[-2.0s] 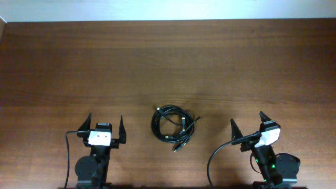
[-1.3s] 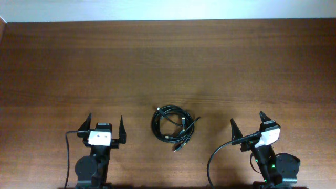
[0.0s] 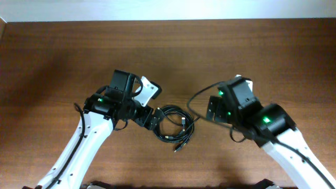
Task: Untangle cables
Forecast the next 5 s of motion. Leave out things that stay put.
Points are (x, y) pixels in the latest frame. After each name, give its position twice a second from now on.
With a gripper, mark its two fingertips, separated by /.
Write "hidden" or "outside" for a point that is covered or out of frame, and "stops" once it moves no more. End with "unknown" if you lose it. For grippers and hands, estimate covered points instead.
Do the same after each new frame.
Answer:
black cable: (173, 125) (172, 125) (170, 125) (175, 127) (181, 132) (182, 133) (180, 135) (182, 108) (177, 103) (172, 104) (173, 105)
black cable: (173, 125) (172, 125) (170, 125) (170, 127) (171, 127) (172, 128) (169, 130) (171, 88) (164, 83) (157, 88) (156, 88)
black cable: (173, 125) (172, 125) (170, 125) (170, 127) (171, 127) (172, 128) (169, 130) (171, 87) (165, 82) (157, 88) (156, 88)
robot's left gripper: (146, 106)/(163, 118) (126, 95)/(147, 105) (112, 93)/(134, 98) (128, 106)/(137, 109) (152, 113)/(160, 120) (157, 120)/(162, 124) (163, 118)/(163, 118) (156, 69)/(156, 70) (149, 59)/(156, 63) (82, 78)/(115, 78) (88, 90)/(119, 91)
robot's right gripper: (211, 104)/(239, 110) (179, 116)/(199, 125) (187, 121)/(187, 121) (225, 108)/(225, 108) (233, 110)/(268, 109) (228, 114)/(263, 112) (228, 114)/(262, 112) (223, 114)/(257, 111) (197, 114)/(227, 105) (175, 110)/(193, 91) (172, 93)/(183, 76)

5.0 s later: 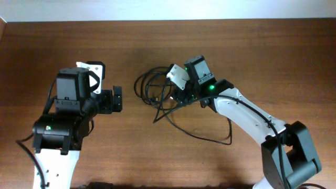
black cable: (173, 105) (174, 105) (191, 122) (211, 128) (213, 128) (213, 128) (217, 133) (222, 139) (246, 135) (282, 124) (311, 114)
black cable: (156, 88) (157, 88) (184, 108) (202, 123) (203, 124) (203, 124) (205, 126) (207, 129) stops
black cable: (156, 88) (157, 88) (181, 115) (195, 123) (195, 123) (195, 123) (195, 127) (194, 133) stops
robot's left gripper: (88, 90)/(119, 91) (88, 91)/(120, 92) (126, 94)/(149, 106) (128, 95)/(152, 109) (128, 97)/(152, 110) (128, 99)/(151, 112) (128, 99)/(152, 112) (128, 99)/(151, 113) (128, 100)/(151, 113) (127, 102)/(151, 117) (141, 104)/(157, 121)
robot's right gripper: (172, 93)/(183, 76) (174, 81)/(174, 81) (197, 68)/(197, 68) (250, 72)/(288, 72) (232, 97)/(244, 120) (231, 101)/(241, 117) (222, 93)/(222, 93) (200, 69)/(200, 69) (220, 63)/(220, 63) outside (225, 78)/(245, 77)

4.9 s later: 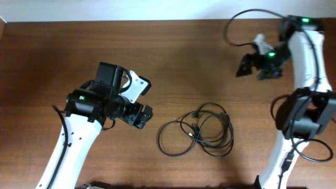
black cable: (208, 130) (208, 130) (192, 115) (175, 107) (168, 108) (168, 109) (187, 110) (261, 102) (305, 82) (293, 83) (282, 84)
black cable: (193, 134) (193, 134) (195, 105) (188, 82) (180, 79) (178, 78) (173, 83) (162, 104) (164, 107) stops
robot's left gripper: (131, 103)/(152, 116) (197, 113)/(201, 128) (203, 110)/(203, 110) (172, 29)/(172, 29) (163, 27)/(163, 27) (158, 22)/(158, 22) (138, 25)/(138, 25) (129, 56)/(129, 56) (140, 72)/(140, 72) (130, 53)/(152, 72) (52, 46)/(82, 41)
robot's right gripper: (236, 74)/(256, 77) (271, 108)/(312, 98) (252, 116)/(286, 105) (249, 116)/(281, 107) (191, 135)/(205, 113) (166, 112)/(180, 94) (214, 105)/(214, 105) (297, 92)/(297, 92) outside (294, 31)/(325, 39) (198, 113)/(215, 97)

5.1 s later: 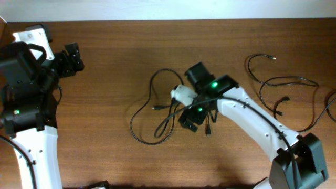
black cable: (165, 108) (165, 108) (165, 109) (165, 109) (163, 109) (162, 109) (167, 107) (212, 91) (300, 104) (321, 101) (315, 115)
robot's left gripper: (46, 51)/(76, 45) (51, 51)/(82, 45) (53, 51)/(83, 45) (53, 51)/(83, 46) (54, 52)/(83, 46) (53, 52)/(84, 46) (53, 52)/(84, 46) (55, 53)/(85, 48) (64, 60)/(91, 55) (77, 60)/(104, 58) (78, 61)/(104, 60)
robot's right gripper: (183, 125)/(194, 104) (179, 125)/(183, 101) (172, 118)/(176, 101) (179, 115)/(181, 106) (157, 114)/(161, 99) (133, 115)/(151, 111) (130, 124)/(130, 124) (196, 74)/(196, 74) outside (333, 68)/outside (286, 76)/(301, 90)

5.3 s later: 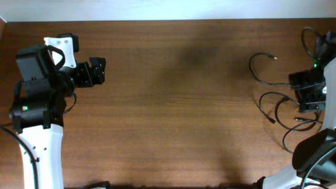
black cable: (278, 88) (276, 87) (275, 86) (302, 90) (312, 97) (316, 100) stops
black cable: (310, 126) (301, 121) (293, 117) (308, 127) (319, 126) (324, 126) stops
robot's left gripper: (78, 62)/(105, 60) (78, 63)/(105, 61) (83, 62)/(110, 61) (84, 64)/(110, 63) (90, 62)/(117, 65) (75, 111)/(109, 118) (61, 141)/(103, 146) (62, 140)/(104, 146) (60, 138)/(103, 144) (62, 140)/(104, 146) (79, 129)/(115, 136)
robot's right gripper: (294, 90)/(301, 112) (300, 106)/(309, 125) (270, 74)/(287, 87) (320, 104)/(320, 104) outside (271, 150)/(304, 151) outside (234, 144)/(266, 128) (260, 108)/(292, 110) (255, 113)/(284, 115) (232, 117)/(258, 111)

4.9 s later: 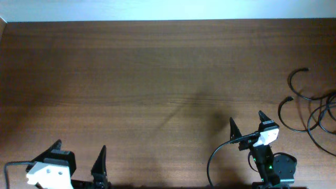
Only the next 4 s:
robot's left gripper: (63, 140)/(105, 146) (118, 109)/(143, 127) (111, 108)/(139, 123) (110, 112)/(136, 124) (86, 117)/(115, 114) (91, 116)/(119, 116) stops

